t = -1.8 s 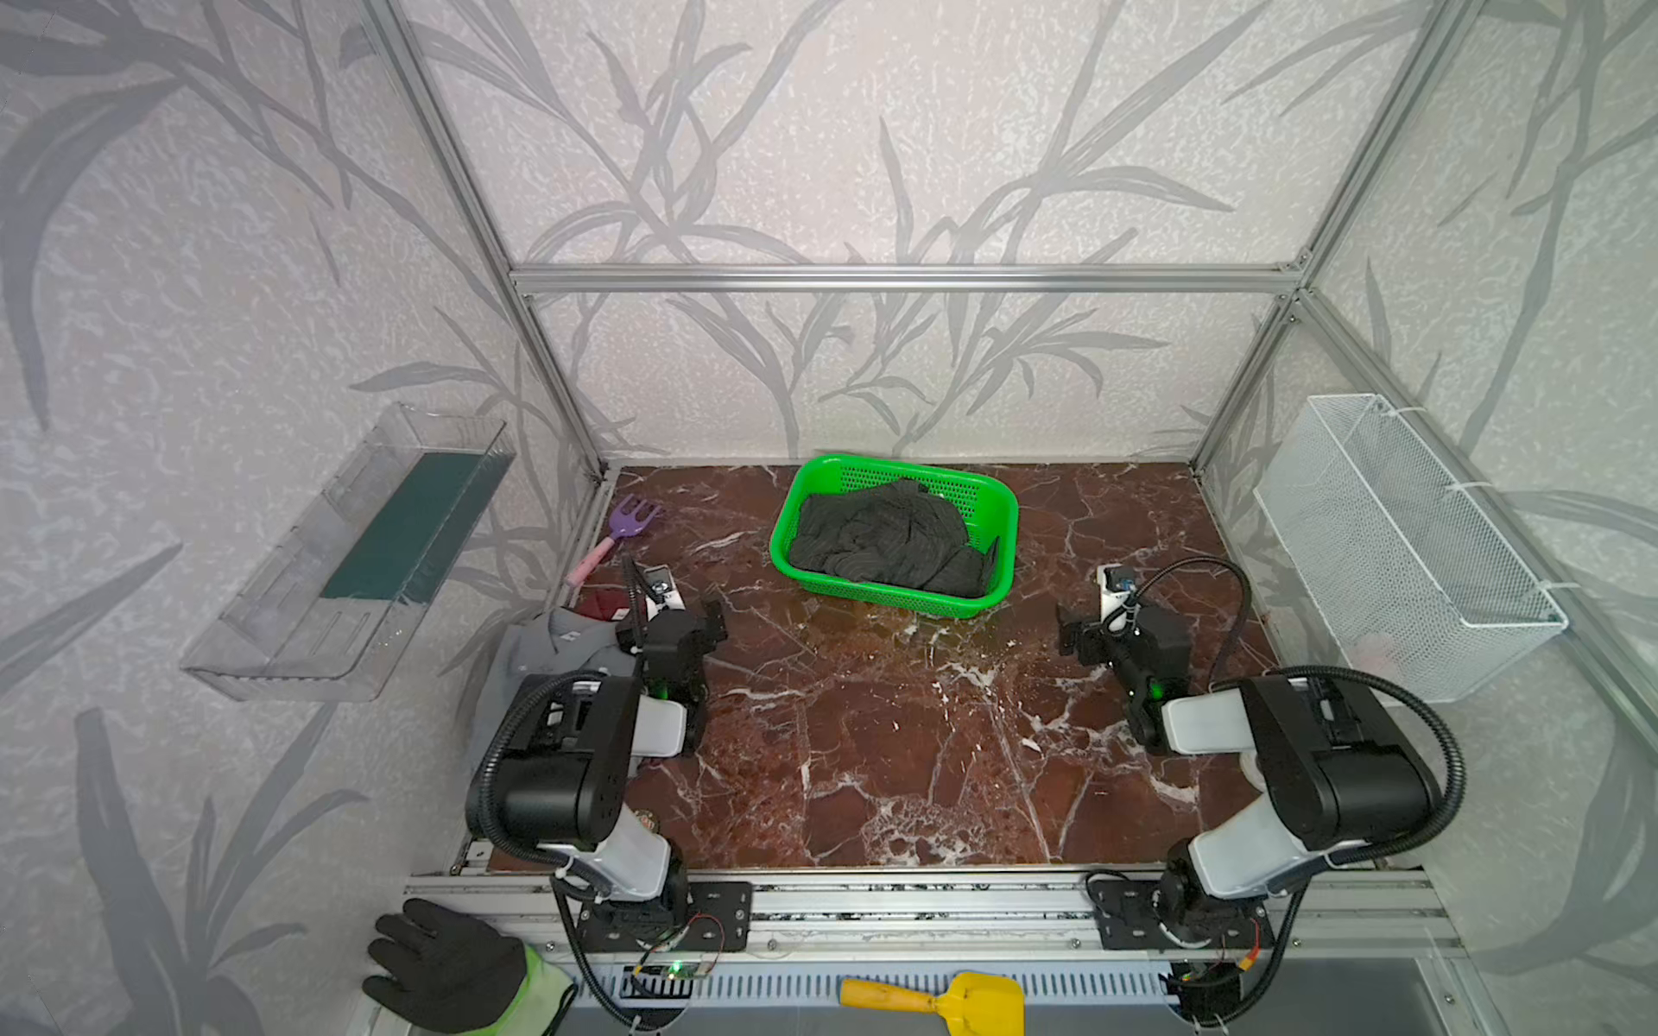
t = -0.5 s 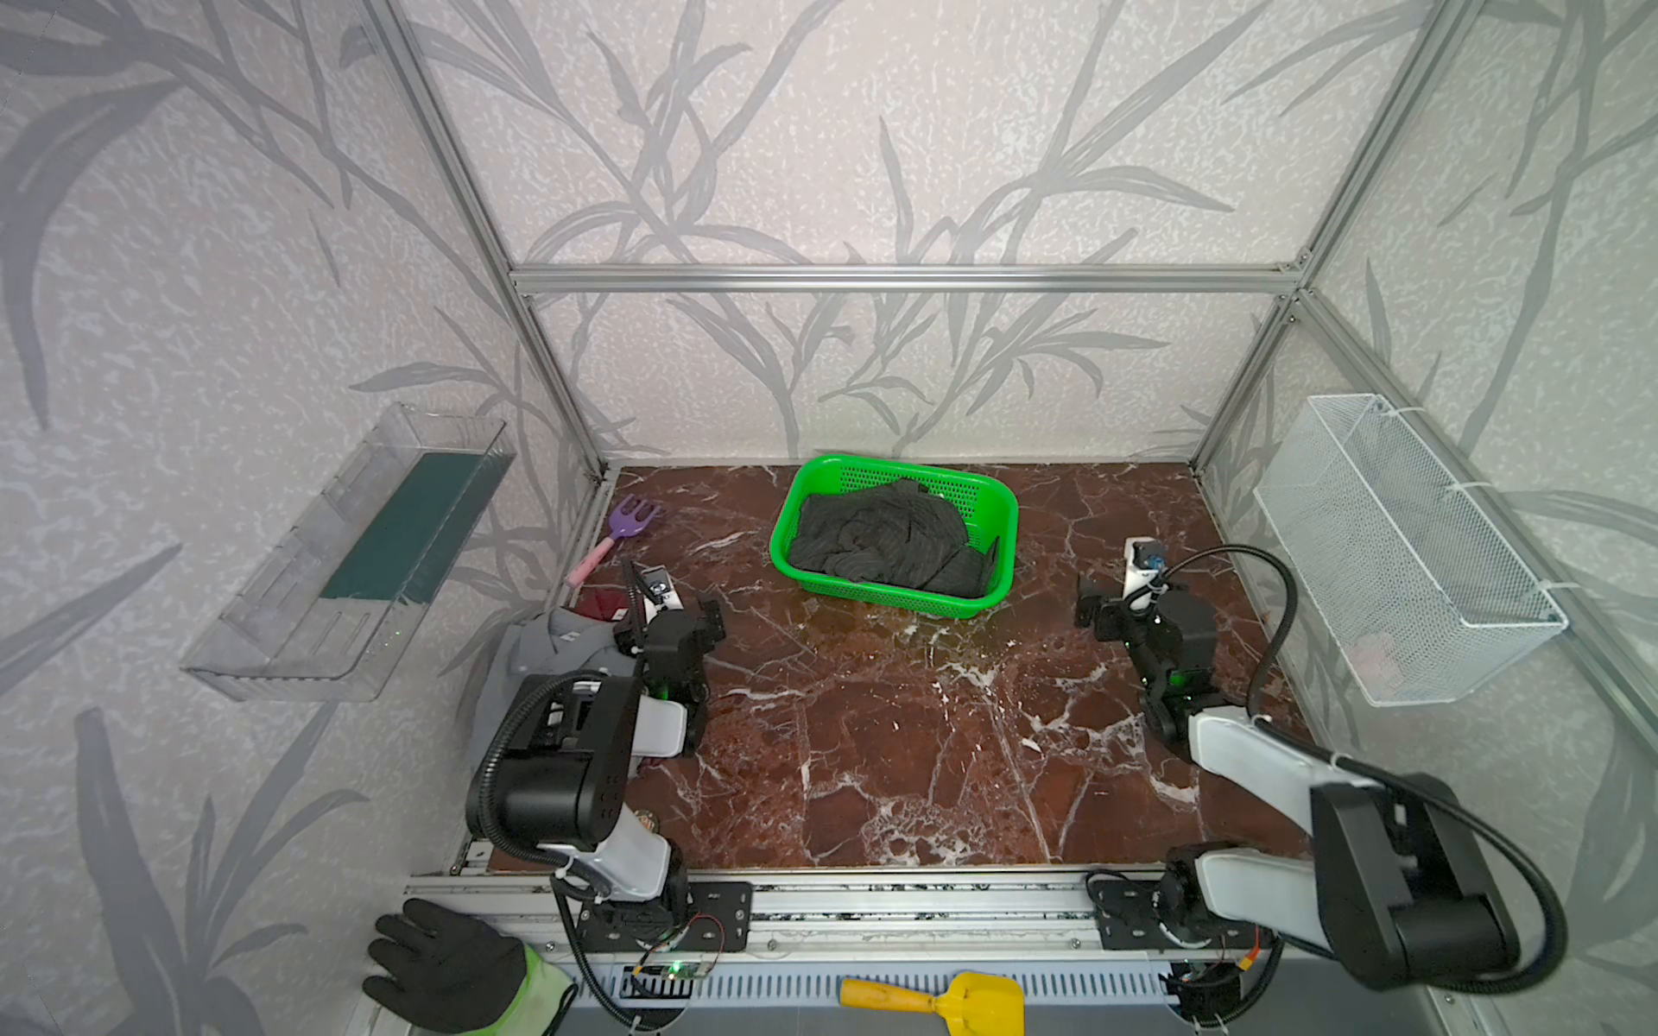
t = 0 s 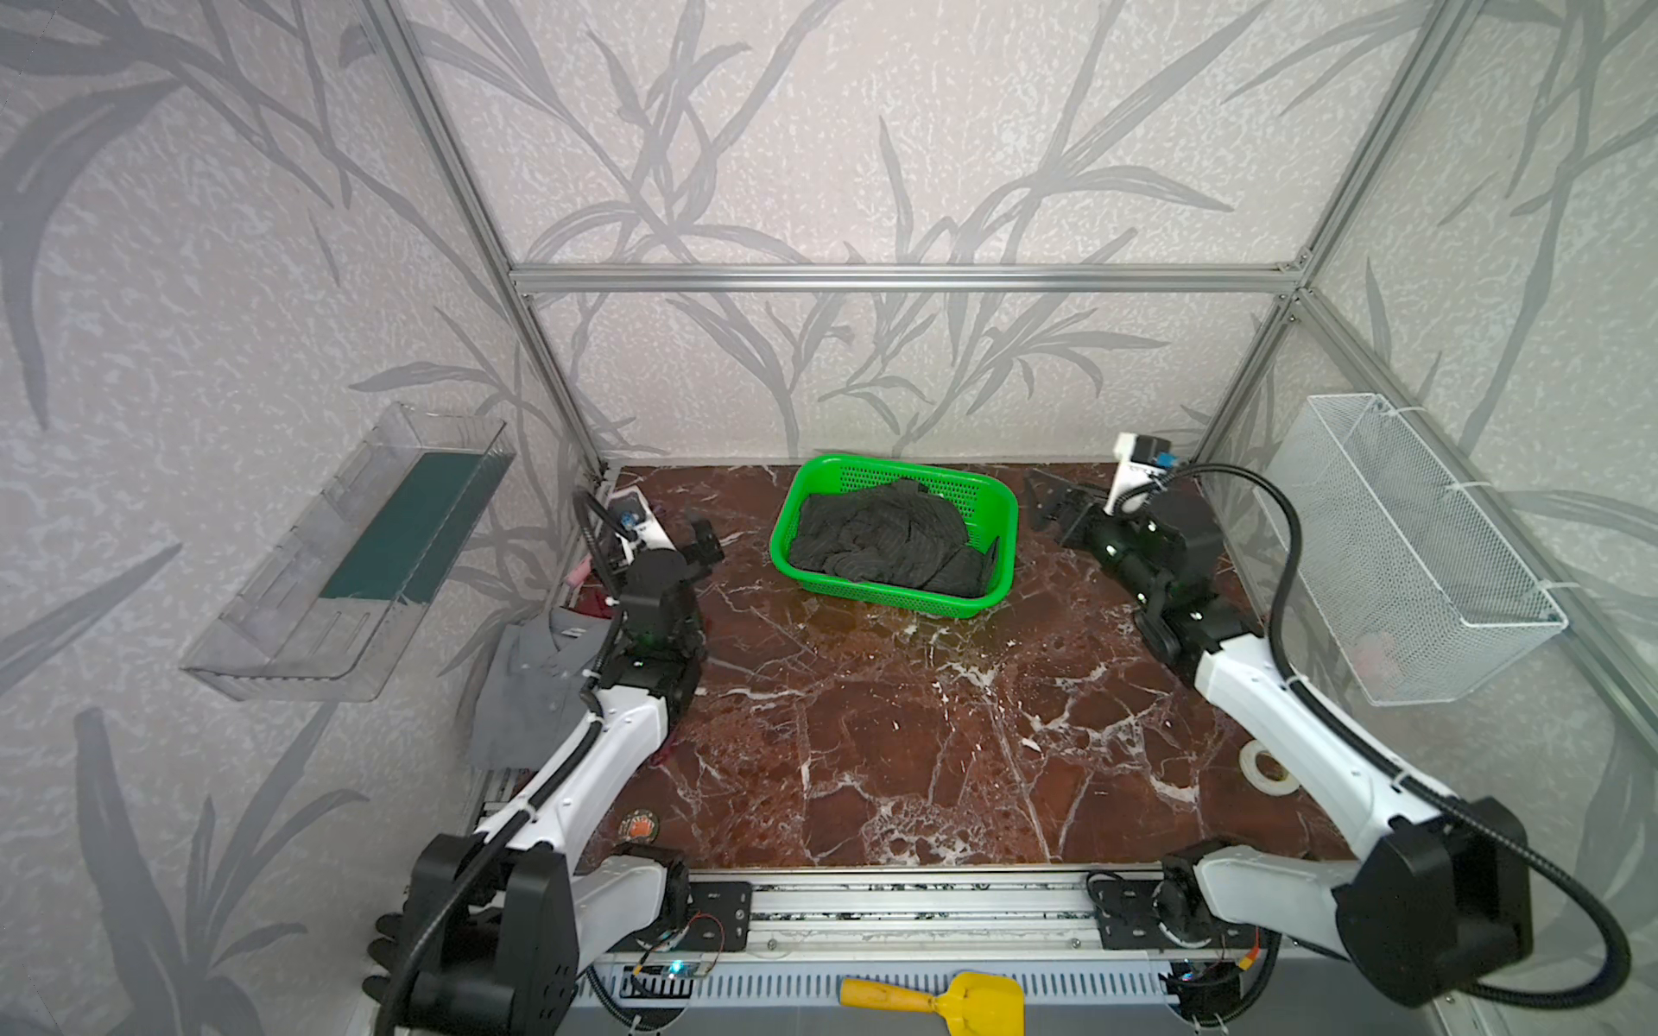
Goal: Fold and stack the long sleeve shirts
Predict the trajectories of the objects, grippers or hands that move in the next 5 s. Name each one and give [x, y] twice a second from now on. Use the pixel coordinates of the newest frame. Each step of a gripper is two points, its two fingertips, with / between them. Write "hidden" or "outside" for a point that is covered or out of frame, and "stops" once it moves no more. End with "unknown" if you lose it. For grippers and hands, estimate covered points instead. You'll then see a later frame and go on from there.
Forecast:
dark grey striped long sleeve shirt: [889, 539] [889, 539] [887, 537] [876, 529] [859, 530] [868, 627] [890, 735] [893, 727] stops
green plastic basket: [894, 534] [894, 534] [894, 530] [891, 532] [889, 536] [889, 536] [895, 534] [911, 529] [927, 524] [1057, 524] [1144, 536]
left gripper: [689, 526]/[710, 518] [679, 544]/[700, 526] [697, 568]/[716, 551] [716, 580]/[734, 566] [722, 580]/[740, 565] [716, 580]/[735, 562] [719, 581]/[737, 564] [728, 584]/[746, 569] [737, 587]/[755, 574] [755, 588]/[777, 579] [759, 588]/[782, 580]
right gripper: [1039, 510]/[1060, 487] [858, 536]/[886, 549] [861, 536]/[878, 544] [870, 501]/[877, 498] [913, 483]/[916, 470] [940, 585]/[944, 572] [938, 664]/[943, 652] [977, 615]/[983, 604] [1016, 567]/[1023, 556] [1113, 585]/[1120, 575] [1164, 618]/[1171, 608]

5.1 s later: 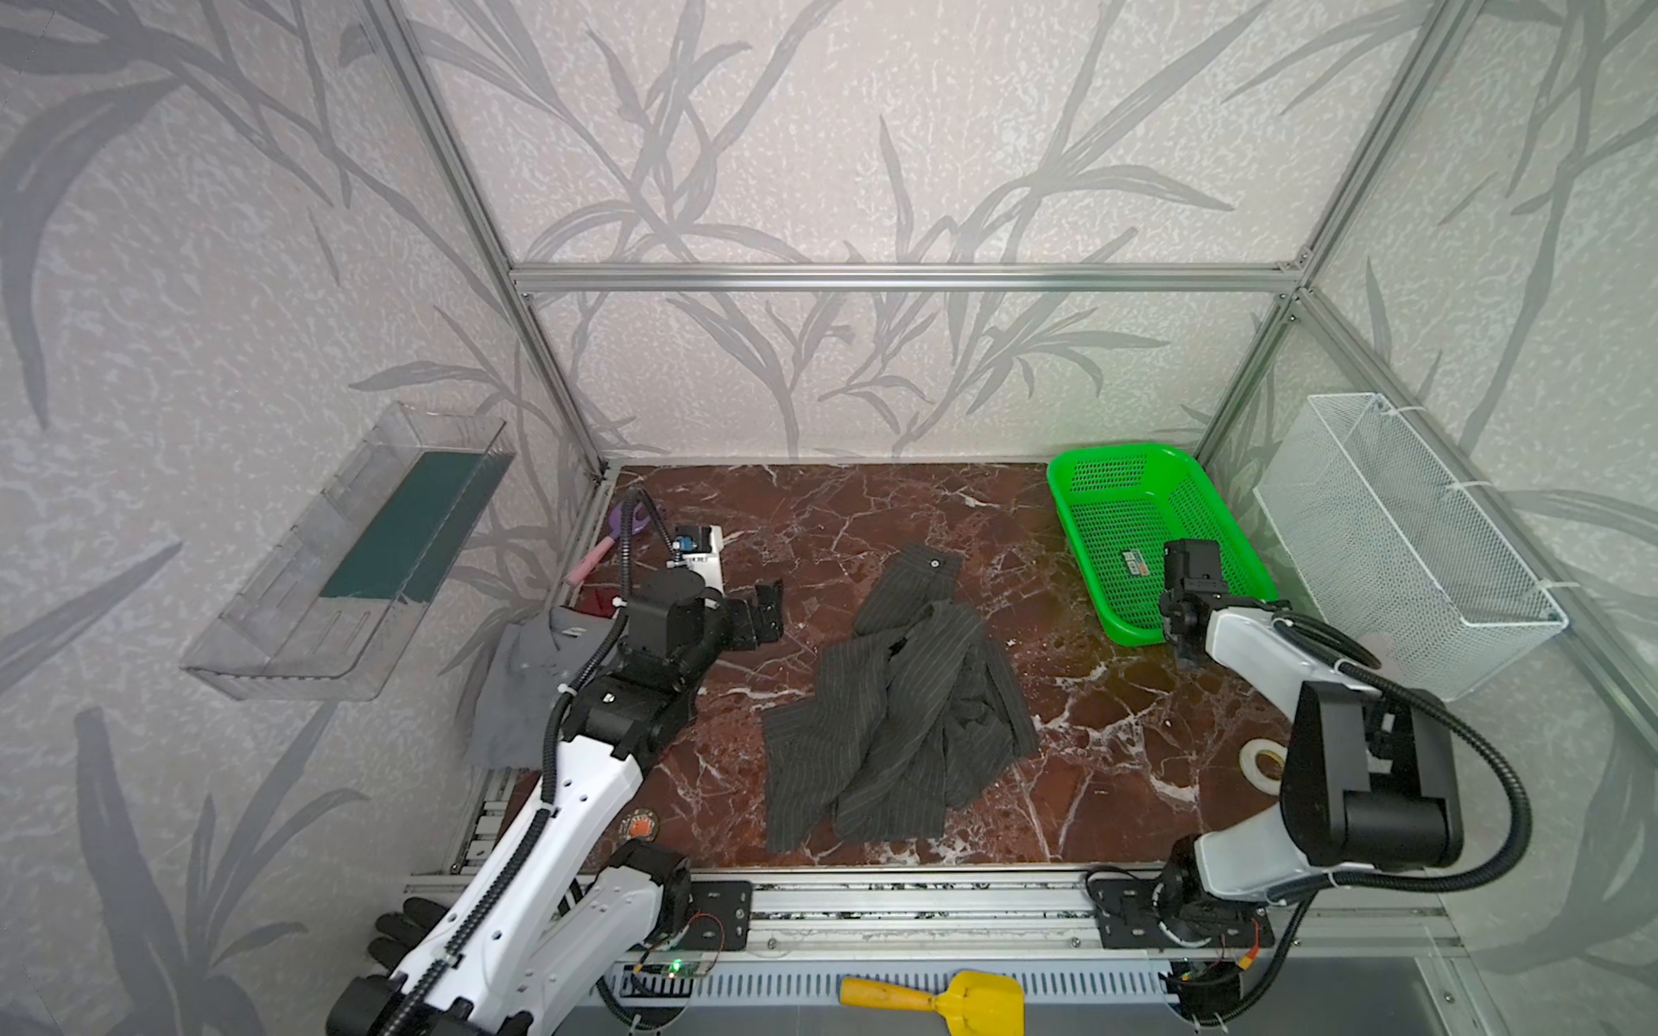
dark grey striped long sleeve shirt: [896, 715] [896, 715] [896, 715] [896, 715] [896, 715] [896, 710] [914, 689] [982, 644] [999, 643] [954, 632] [935, 638]
left gripper: [759, 588]/[782, 580] [752, 594]/[773, 591] [740, 624]/[760, 642] [774, 702]/[786, 730] [797, 741]/[806, 767] [800, 739]/[808, 763] [812, 720]/[817, 737] [784, 631]/[789, 642] [696, 539]/[701, 549] [645, 429]/[650, 442] [747, 394]/[754, 403]
right gripper: [1171, 624]/[1179, 614] [1135, 619]/[1153, 605] [1053, 654]/[1069, 625] [928, 752]/[939, 723] [907, 758]/[917, 736] [922, 736]/[928, 725] [997, 657]/[1000, 646] [1098, 563]/[1103, 552] [1123, 531]/[1129, 521] [1104, 572]/[1107, 562] [1003, 630]/[1008, 601]

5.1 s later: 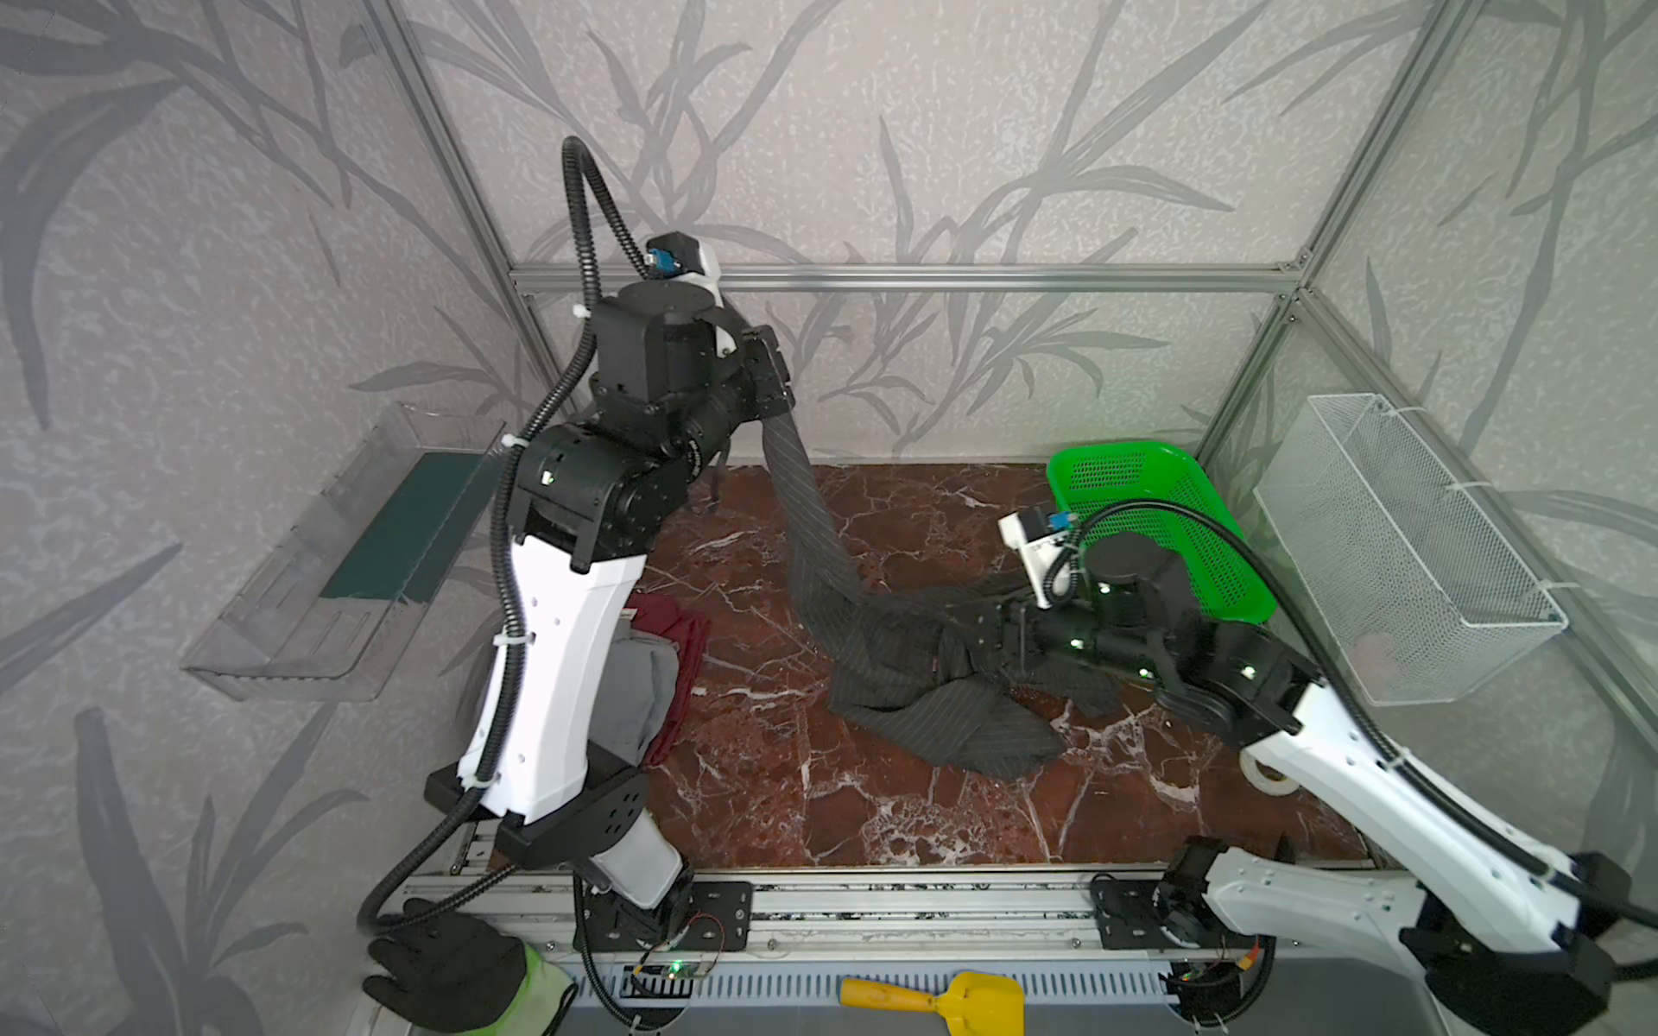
dark grey striped long sleeve shirt: [933, 640] [938, 647] [927, 637] [919, 617] [939, 621] [981, 623] [965, 649] [961, 655] [912, 614] [839, 668] [837, 670]
left gripper: [775, 391]/[782, 399] [780, 391]/[788, 399] [757, 404]/[765, 412] [732, 407]/[740, 415] [751, 424]/[757, 438] [853, 549]/[850, 589] [886, 652]/[882, 685] [873, 650]/[873, 663] [813, 591]/[816, 603] [826, 583]/[829, 596] [835, 568]/[838, 581]
right gripper: [979, 642]/[985, 609] [845, 702]/[858, 679] [852, 635]/[861, 622] [908, 545]/[913, 535] [985, 502]/[990, 492] [979, 521]/[981, 510] [976, 523]/[980, 511] [974, 534]/[985, 513] [1039, 518]/[1054, 502] [1075, 580]/[1083, 549] [918, 729]/[925, 702]

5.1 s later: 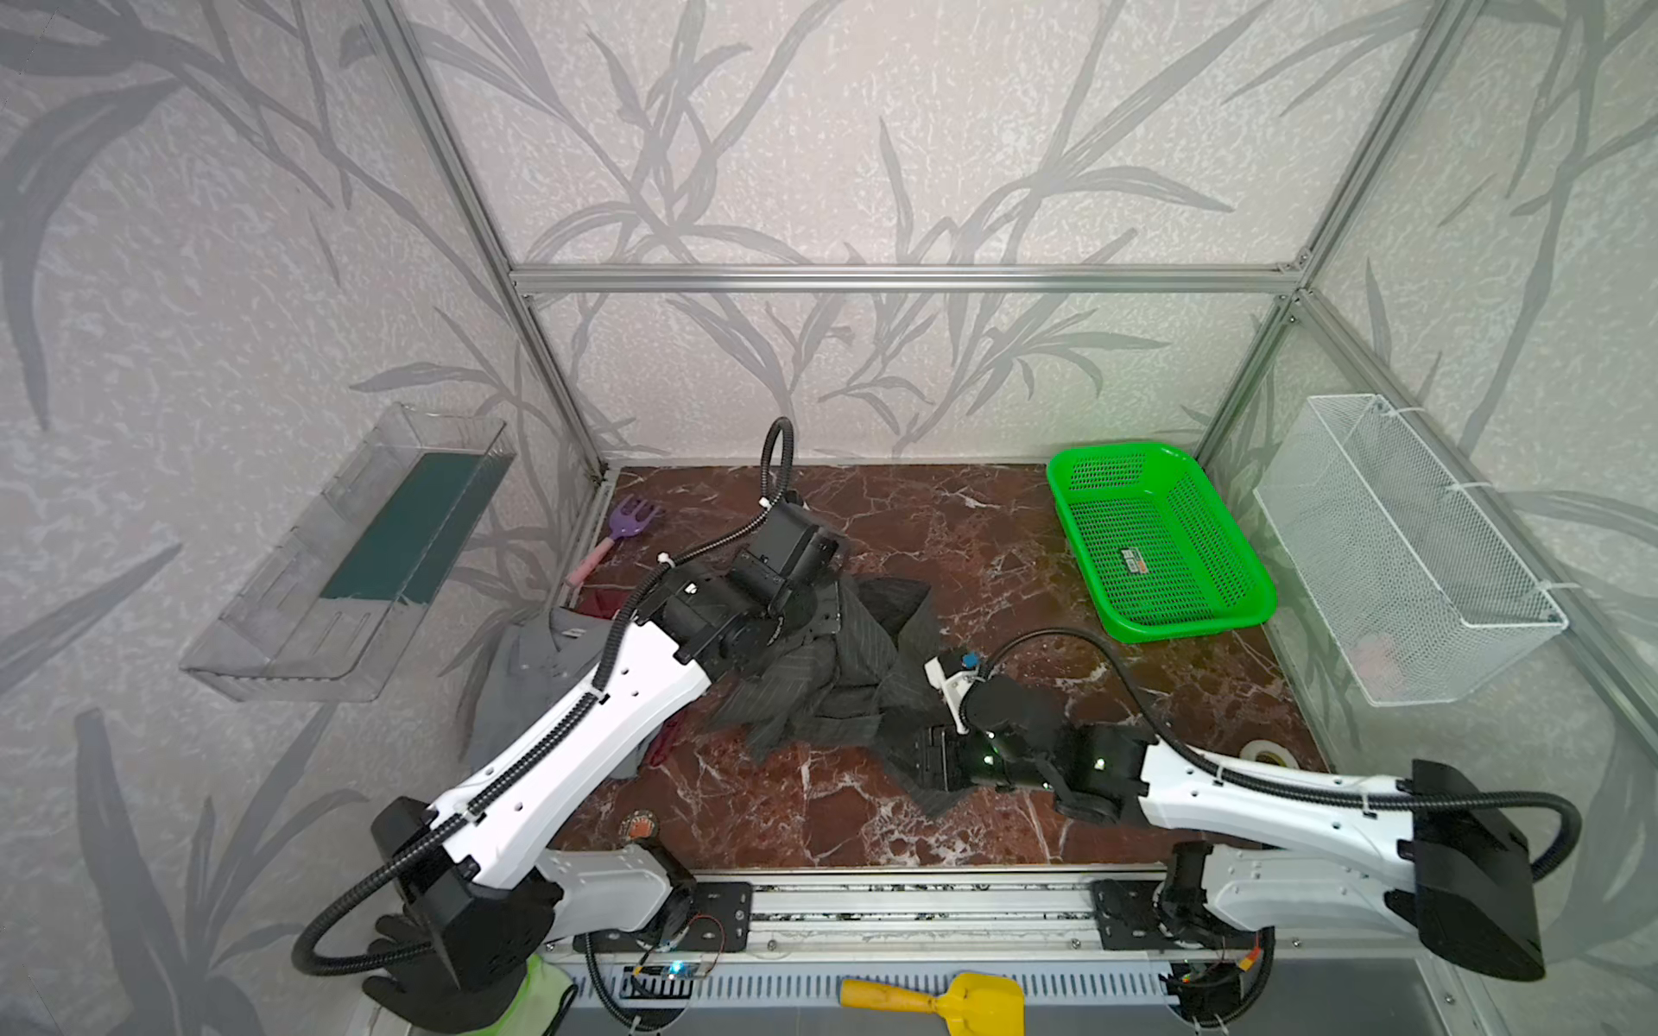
dark grey striped long sleeve shirt: [837, 671] [837, 671] [842, 671] [876, 666] [886, 655] [896, 663] [919, 658] [930, 654] [930, 643] [924, 620] [920, 608]
left gripper: [837, 565]/[839, 578] [828, 565]/[831, 578] [795, 567]/[798, 580] [806, 585]/[808, 598] [790, 650]/[793, 663] [790, 733]/[795, 746] [824, 742]/[829, 755] [835, 730]/[840, 743] [819, 682]/[825, 694] [789, 592]/[794, 603] [766, 526]/[771, 536]
right gripper: [886, 759]/[894, 733] [867, 729]/[874, 707] [899, 704]/[904, 694] [1016, 627]/[1018, 616] [1054, 572]/[1057, 562] [1070, 554]/[1073, 544] [1109, 540]/[1111, 529] [1121, 539]/[1123, 528] [1115, 525]/[1118, 515] [1099, 491]/[1103, 481] [1070, 478]/[1077, 465]

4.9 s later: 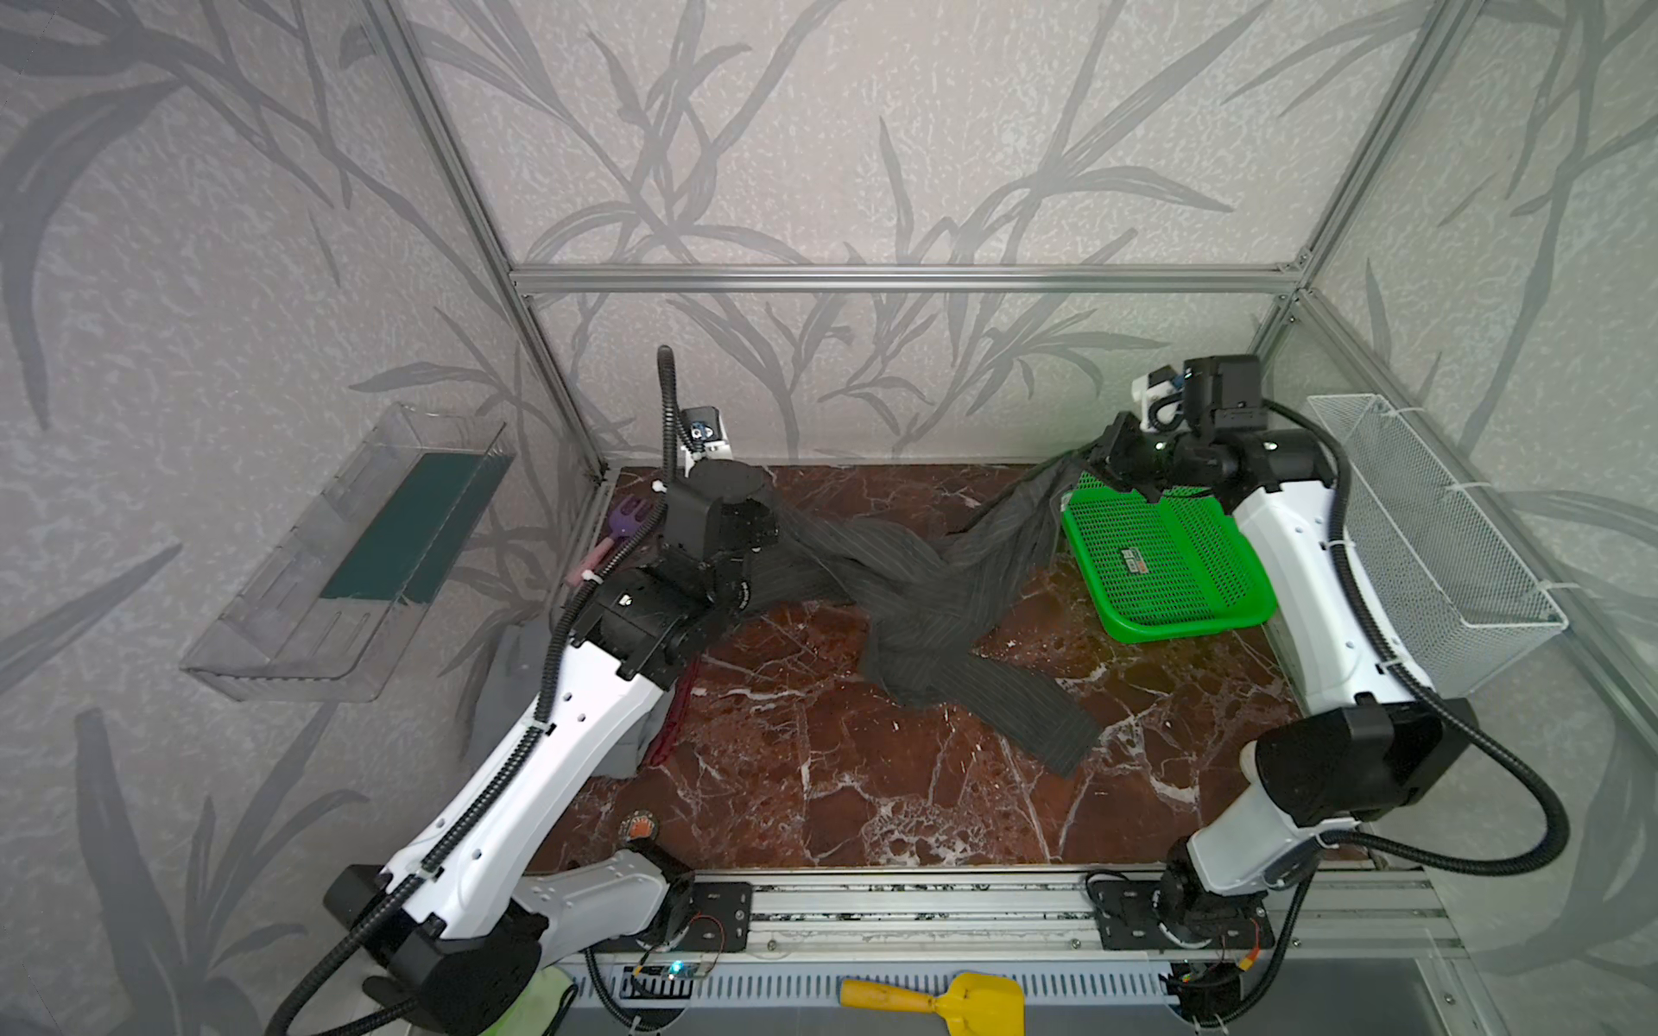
dark grey striped long sleeve shirt: [920, 601] [922, 632] [921, 634] [920, 634] [921, 626] [940, 534] [965, 483] [989, 585] [950, 645] [933, 686] [930, 694]
left gripper: [764, 521]/[769, 531] [772, 545]/[777, 555] [774, 552]/[779, 563] [775, 555]/[780, 565] [778, 542]/[783, 552] [821, 430]/[826, 441] [851, 345]/[856, 357] [829, 539]/[836, 548] [843, 680]/[851, 688] [836, 789]/[841, 801] [851, 746]/[862, 766]
right gripper: [1085, 464]/[1091, 453] [1005, 540]/[1018, 519] [910, 644]/[919, 622] [859, 698]/[866, 678] [888, 664]/[893, 654] [1094, 499]/[1099, 489] [1136, 430]/[1141, 417] [1152, 586]/[1158, 575] [1145, 716]/[1151, 705] [1108, 745]/[1114, 735] [1068, 739]/[1075, 716]

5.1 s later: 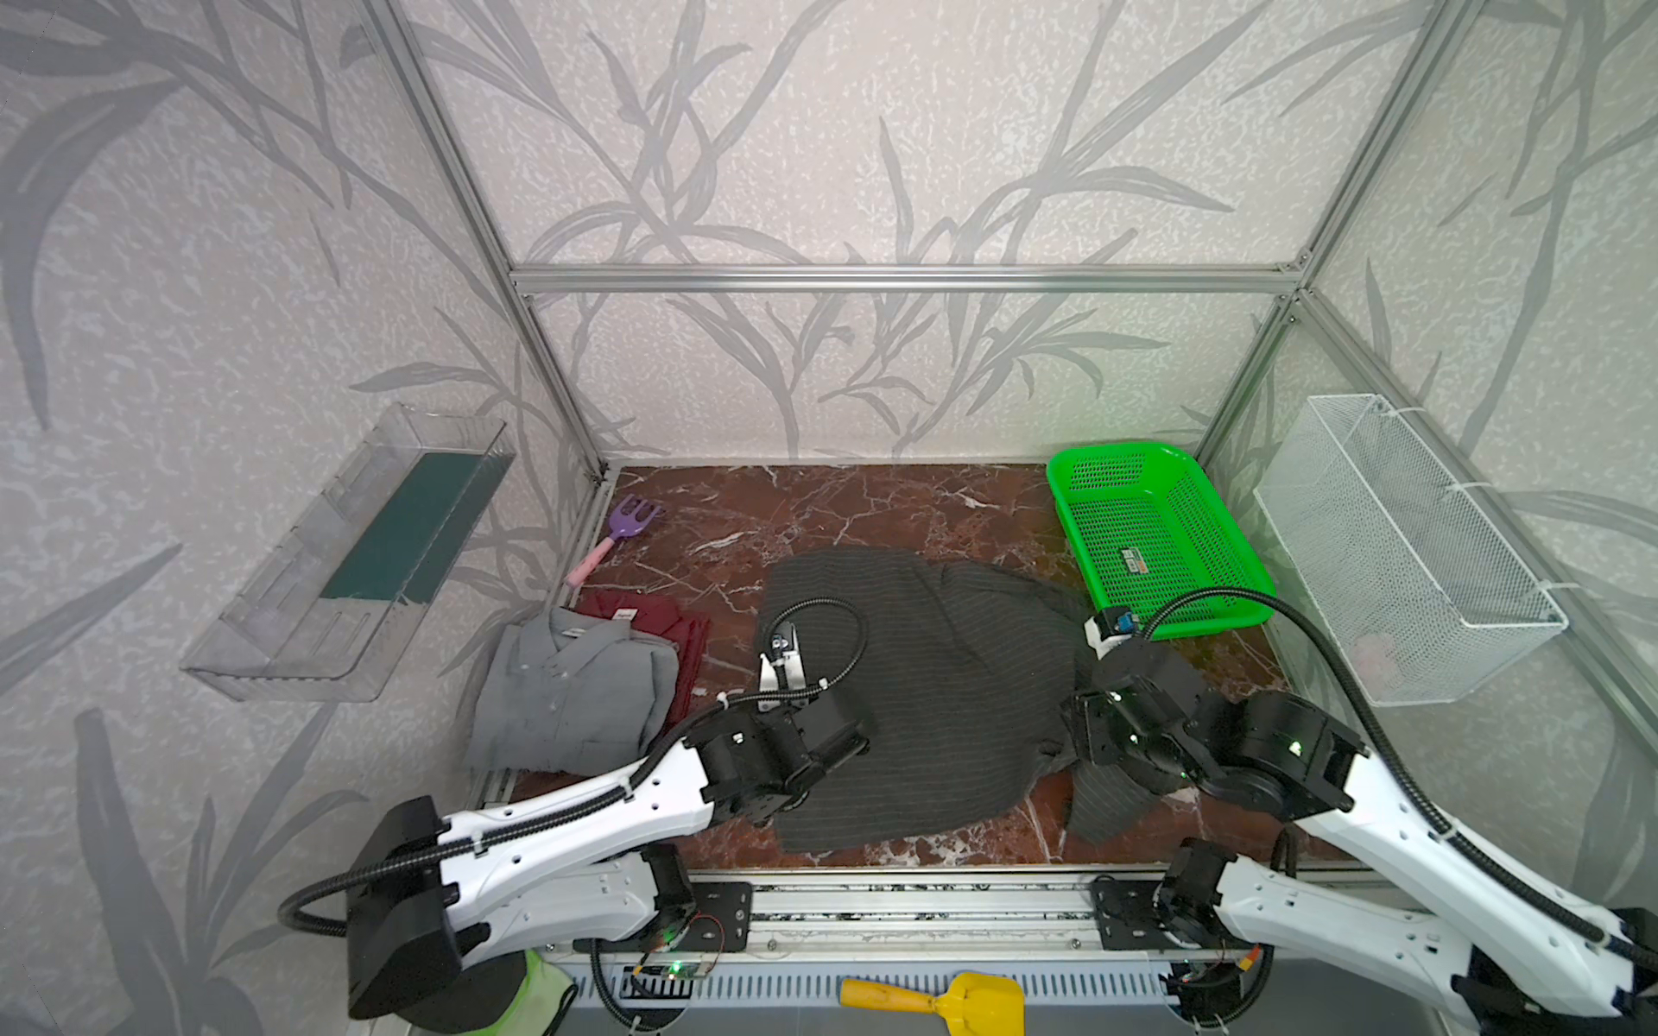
dark grey striped long sleeve shirt: [930, 694] [929, 691] [925, 687] [915, 680] [909, 676] stops
left gripper: [855, 730]/[868, 751] [828, 715]/[839, 732] [800, 695]/[812, 711] [778, 666]/[794, 681] [771, 662]/[789, 675] [778, 680]/[796, 692] stops
right gripper: [1060, 736]/[1067, 710] [1019, 730]/[1029, 713] [973, 720]/[983, 709] [924, 676]/[935, 662] [965, 590]/[979, 569] [971, 578]/[989, 583] [968, 567]/[988, 572] [960, 564]/[979, 569] [959, 568]/[972, 570] [975, 545]/[985, 545] [987, 531]/[997, 521]

